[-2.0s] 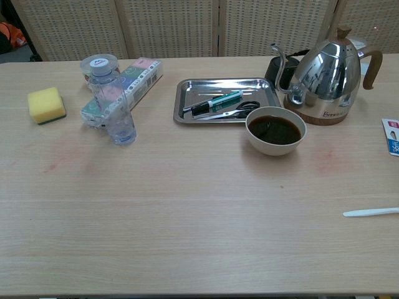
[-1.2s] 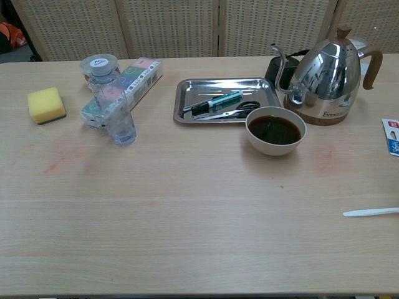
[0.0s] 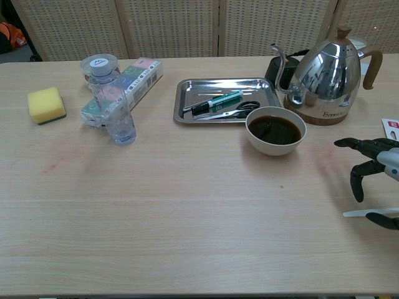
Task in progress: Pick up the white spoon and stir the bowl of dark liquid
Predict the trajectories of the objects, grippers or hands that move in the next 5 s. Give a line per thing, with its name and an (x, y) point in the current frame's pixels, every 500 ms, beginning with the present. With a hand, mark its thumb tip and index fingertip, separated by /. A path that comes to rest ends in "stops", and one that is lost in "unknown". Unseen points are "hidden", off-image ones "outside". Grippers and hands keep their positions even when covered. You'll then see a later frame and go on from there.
white plastic spoon: (380, 211) (380, 211) (380, 211) (380, 211) (380, 210) (378, 203) (375, 189) (346, 151) (290, 106) (256, 100) (250, 103)
five-fingered robot hand: (368, 216)/(360, 200) (365, 220)/(358, 206) (362, 218)/(355, 205) (357, 218)/(350, 207) (354, 219)/(348, 209) (352, 213)/(348, 206) (349, 197)/(344, 189) (323, 144)/(319, 136) (270, 89)/(266, 82) (234, 80)/(231, 75) (227, 85)/(225, 80)

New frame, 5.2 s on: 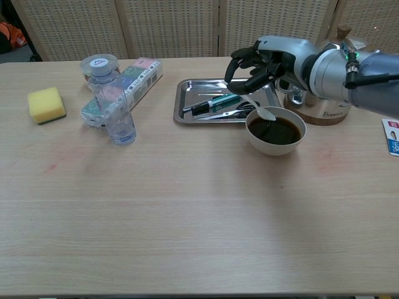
white plastic spoon: (252, 103) (259, 114) (261, 116) (272, 116) (266, 120) (268, 120) (269, 120) (263, 120) (277, 114) (267, 120) (280, 107)
five-fingered robot hand: (229, 87)/(227, 82) (237, 95)/(235, 90) (241, 98)/(239, 93) (253, 96)/(251, 91) (248, 104)/(246, 99) (253, 103)/(251, 98) (258, 103)/(256, 98) (254, 103)/(252, 98) (268, 95)/(267, 90) (257, 101)/(255, 96) (273, 86)/(270, 81)

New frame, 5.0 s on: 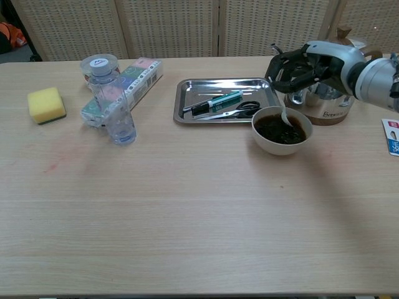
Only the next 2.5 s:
white plastic spoon: (281, 106) (288, 117) (270, 119) (289, 115) (279, 128) (273, 136)
five-fingered robot hand: (274, 85)/(271, 80) (282, 97)/(279, 92) (262, 99)/(260, 94) (283, 96)/(281, 90) (288, 99)/(275, 85) (342, 102)/(318, 58)

